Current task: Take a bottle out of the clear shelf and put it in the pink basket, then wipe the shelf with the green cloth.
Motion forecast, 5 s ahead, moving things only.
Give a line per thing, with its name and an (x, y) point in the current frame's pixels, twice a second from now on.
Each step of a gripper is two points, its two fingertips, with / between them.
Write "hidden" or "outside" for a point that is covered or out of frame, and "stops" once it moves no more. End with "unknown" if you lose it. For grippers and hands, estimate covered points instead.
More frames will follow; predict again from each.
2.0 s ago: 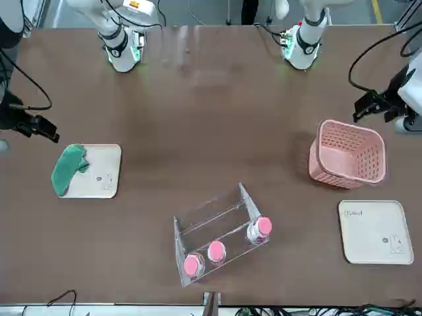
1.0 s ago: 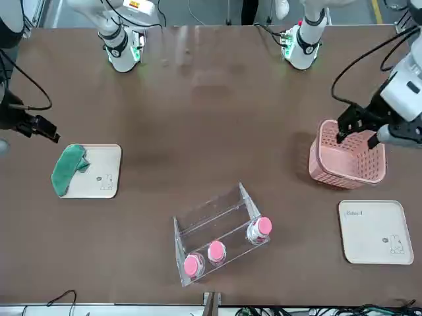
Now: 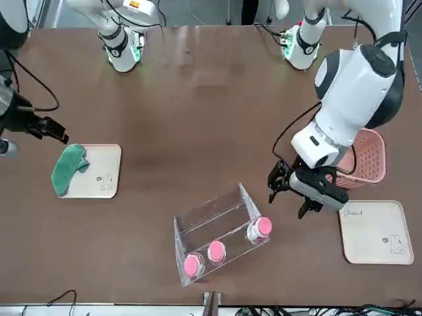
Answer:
white bottle with pink cap: (259, 230) (259, 230) (259, 230) (259, 230) (259, 231) (259, 231) (260, 231) (259, 230) (259, 230) (259, 230) (266, 225)
left gripper: (66, 144)/(68, 138) (46, 140)/(62, 133) (40, 145)/(55, 131) (44, 158)/(51, 146) (45, 165)/(51, 158) (52, 162)/(56, 157) (58, 160)/(61, 156) (61, 159)/(63, 157) (62, 160)/(63, 158) (63, 162)/(64, 160) (64, 164)/(65, 162)
right gripper: (270, 202)/(300, 218) (255, 215)/(281, 232) (253, 224)/(274, 237) (256, 227)/(271, 237) (257, 229)/(271, 238) (257, 230)/(270, 239) (256, 230)/(270, 241) (255, 230)/(270, 241) (253, 228)/(274, 242) (255, 230)/(271, 241) (264, 227)/(278, 236)

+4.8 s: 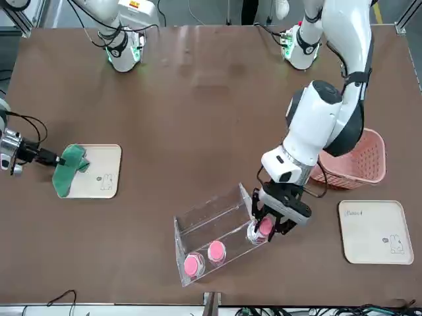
white bottle with pink cap: (260, 230) (276, 219) (312, 201) (368, 176) (382, 163) (379, 150) (369, 147) (358, 156) (351, 161) stops
green cloth: (69, 169) (69, 169) (69, 169) (70, 169) (74, 169) (82, 172) (91, 178) (94, 181) (105, 183) (111, 181) (134, 188)
left gripper: (63, 163)/(65, 161) (64, 164)/(65, 162) (65, 165)/(67, 163) (68, 166)/(69, 164) (70, 168)/(72, 166) (78, 172)/(80, 170) (87, 176)/(88, 174) (91, 176)/(93, 174) (104, 176)/(104, 174) (111, 176)/(112, 173) (136, 181)/(138, 178)
right gripper: (256, 231)/(269, 241) (276, 220)/(291, 229) (317, 202)/(329, 212) (383, 176)/(383, 189) (397, 157)/(399, 170) (392, 143)/(398, 151) (380, 143)/(392, 144) (367, 153)/(378, 151) (361, 160)/(371, 157) (361, 161)/(373, 159) (363, 162)/(384, 156)

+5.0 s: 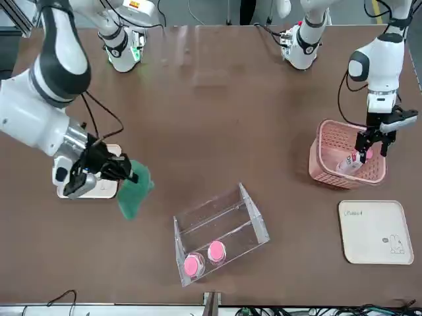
green cloth: (134, 188) (160, 186) (170, 190) (183, 195) (201, 199) (206, 209) (204, 218) (201, 225) (198, 232) (200, 232) (204, 230)
left gripper: (136, 181)/(138, 178) (162, 176)/(164, 174) (173, 180)/(175, 178) (187, 184)/(189, 182) (205, 189)/(207, 187) (210, 198)/(212, 196) (208, 208)/(210, 207) (205, 216)/(207, 215) (202, 224)/(204, 223) (205, 225)/(207, 224) (209, 222)/(211, 221)
right gripper: (363, 162)/(384, 156) (371, 170)/(394, 165) (367, 156)/(393, 153) (361, 140)/(389, 140) (352, 127)/(382, 127) (355, 127)/(386, 125) (356, 127)/(387, 125) (354, 127)/(385, 125) (351, 126)/(382, 126) stops

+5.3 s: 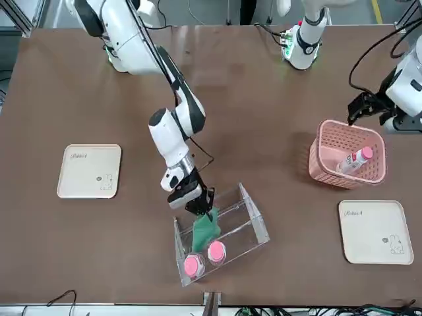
green cloth: (205, 230) (212, 228) (221, 223) (222, 225) (215, 229) (206, 234) (203, 236) (210, 233) (216, 227) (216, 227) (209, 222)
left gripper: (210, 221)/(212, 219) (218, 218)/(220, 217) (227, 215)/(229, 214) (227, 219)/(229, 218) (217, 227)/(219, 226) (204, 235)/(206, 234) (202, 236)/(204, 234) (215, 225)/(217, 224) (222, 220)/(224, 218) (221, 219)/(223, 218) (212, 211)/(214, 209)

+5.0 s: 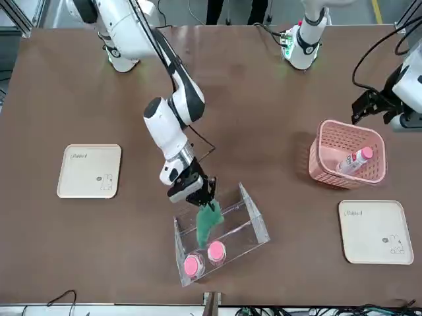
green cloth: (209, 222) (211, 193) (212, 191) (212, 197) (212, 202) (212, 207) (212, 212) (215, 208) (217, 204) (219, 202) (217, 205)
left gripper: (212, 211)/(214, 209) (215, 184)/(217, 182) (216, 183)/(218, 181) (216, 188)/(218, 186) (216, 193)/(218, 192) (216, 199)/(218, 198) (215, 205)/(217, 204) (218, 200)/(220, 199) (220, 196)/(222, 194) (222, 193)/(224, 191) (219, 198)/(221, 196)

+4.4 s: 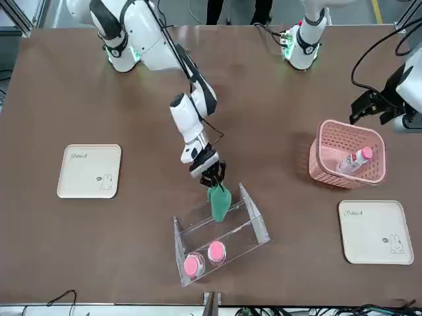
green cloth: (220, 201) (218, 205) (216, 208) (213, 210) (208, 211) (205, 211) (215, 206) (219, 204) (203, 216) (183, 215) (173, 203)
left gripper: (222, 192)/(224, 190) (219, 197)/(221, 195) (217, 202)/(219, 201) (213, 206)/(215, 205) (206, 208)/(208, 206) (204, 207)/(206, 206) (217, 198)/(219, 197) (221, 197)/(223, 195) (205, 211)/(207, 210) (185, 210)/(187, 209) (174, 197)/(176, 196)

